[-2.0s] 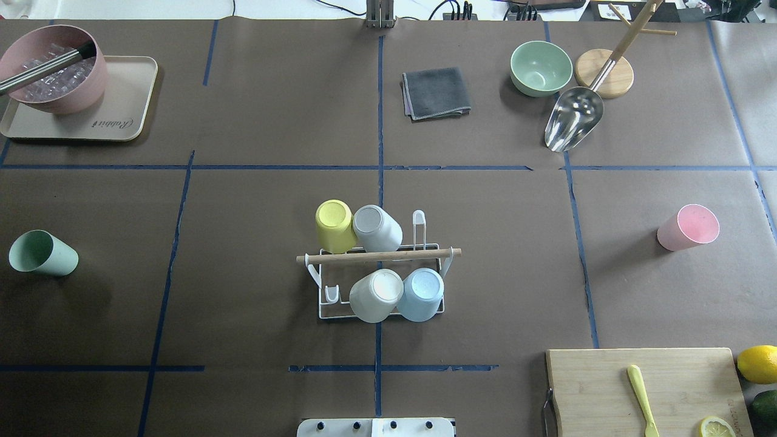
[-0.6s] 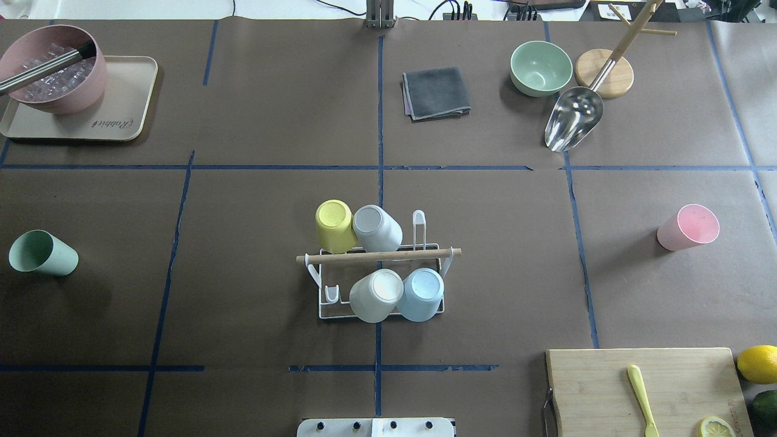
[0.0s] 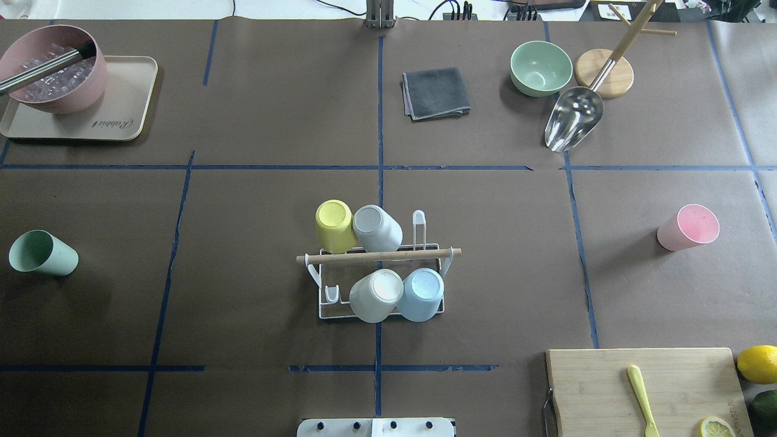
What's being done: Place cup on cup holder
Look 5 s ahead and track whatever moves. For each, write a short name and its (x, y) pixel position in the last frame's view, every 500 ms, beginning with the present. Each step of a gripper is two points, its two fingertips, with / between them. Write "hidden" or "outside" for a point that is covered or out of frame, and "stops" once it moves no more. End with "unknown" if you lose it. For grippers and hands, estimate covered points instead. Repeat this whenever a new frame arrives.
robot's left gripper: outside outside outside outside outside/(25, 157) (36, 173)/(76, 187) (49, 201)/(88, 215) (41, 221)/(82, 234) (39, 245)/(81, 257) (29, 257)/(73, 267) (23, 266)/(68, 276)

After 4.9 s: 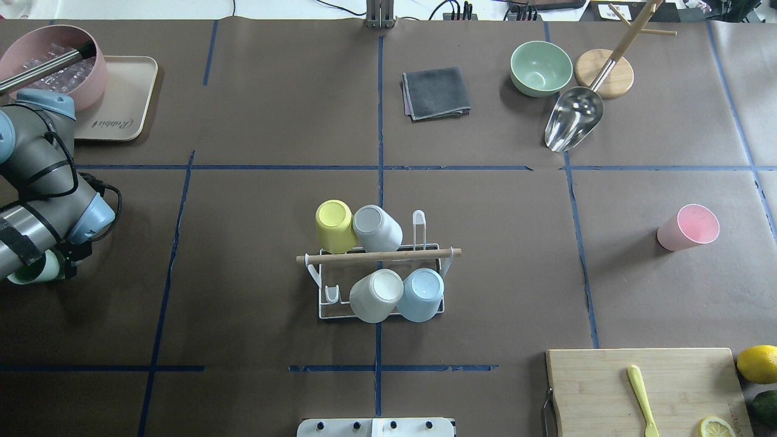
mint green cup: (39, 263) (38, 267) (39, 251) (48, 222) (87, 185) (130, 149) (182, 137) (210, 147) (243, 163) (284, 203) (313, 257)
robot's left gripper: (23, 265)/(68, 276) (28, 270)/(58, 278) (30, 256)/(59, 265) (39, 223)/(67, 236) (77, 186)/(100, 203) (132, 145)/(150, 168) (188, 131)/(202, 160) (215, 137)/(225, 172) (258, 148)/(271, 187) (296, 185)/(316, 226) (320, 241)/(342, 279)
robot's right gripper: outside (732, 168)/(776, 151) (680, 174)/(721, 153) (650, 196)/(685, 169) (661, 215)/(686, 182) (667, 216)/(688, 183) (664, 218)/(686, 186) (660, 229)/(683, 198) (665, 240)/(685, 206) (679, 241)/(695, 205) (678, 249)/(693, 214)

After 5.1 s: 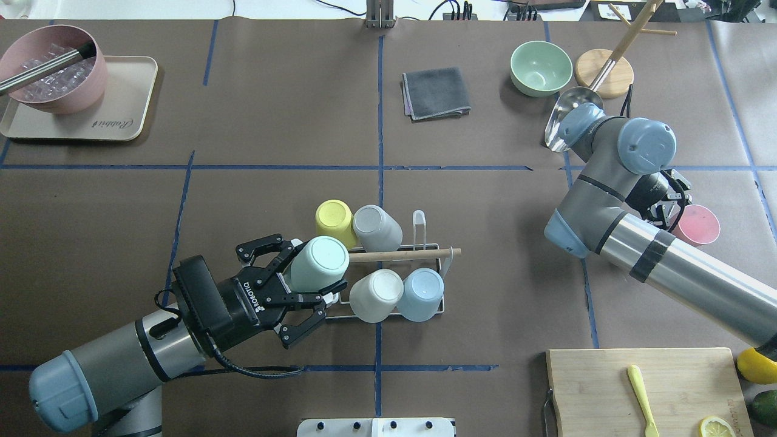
mint green cup: (318, 266) (327, 266) (331, 268) (331, 277) (332, 280) (334, 289) stops
pink cup: (688, 227) (690, 229) (692, 231) (686, 213) hidden (546, 138) (490, 112) (424, 136) (406, 178) (410, 187) (408, 193)
robot's left gripper: (323, 243)/(344, 280) (334, 245)/(355, 281) (336, 247)/(358, 282) (335, 256)/(355, 290) (334, 258)/(355, 293) (325, 255)/(354, 304) (313, 233)/(343, 285) (252, 166)/(291, 222) (217, 123)/(262, 175) (183, 98)/(228, 145) (145, 114)/(186, 155)
robot's right gripper: (678, 251)/(693, 216) (683, 255)/(697, 219) (687, 254)/(699, 224) (681, 237)/(693, 210) (628, 194)/(645, 170) (540, 158)/(559, 138) (477, 129)/(495, 108) (411, 160)/(426, 134) (394, 201)/(405, 172) (396, 209)/(405, 179) (395, 215)/(404, 185)

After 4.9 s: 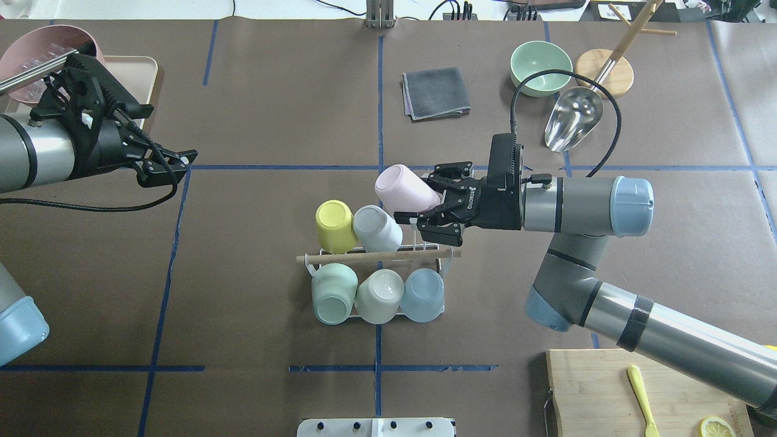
pink cup: (408, 193) (411, 195) (414, 198) (420, 228) stops
robot's left gripper: (152, 112)/(192, 153) (103, 134)/(147, 165) (42, 150)/(92, 173) outside/(20, 145) outside outside outside outside outside outside outside
robot's right gripper: (395, 215)/(404, 184) (397, 217)/(406, 187) (401, 219)/(411, 186) (407, 225)/(418, 182) (420, 191)/(432, 150) (477, 147)/(495, 118) (569, 122)/(596, 112) (707, 137)/(745, 144) outside outside outside

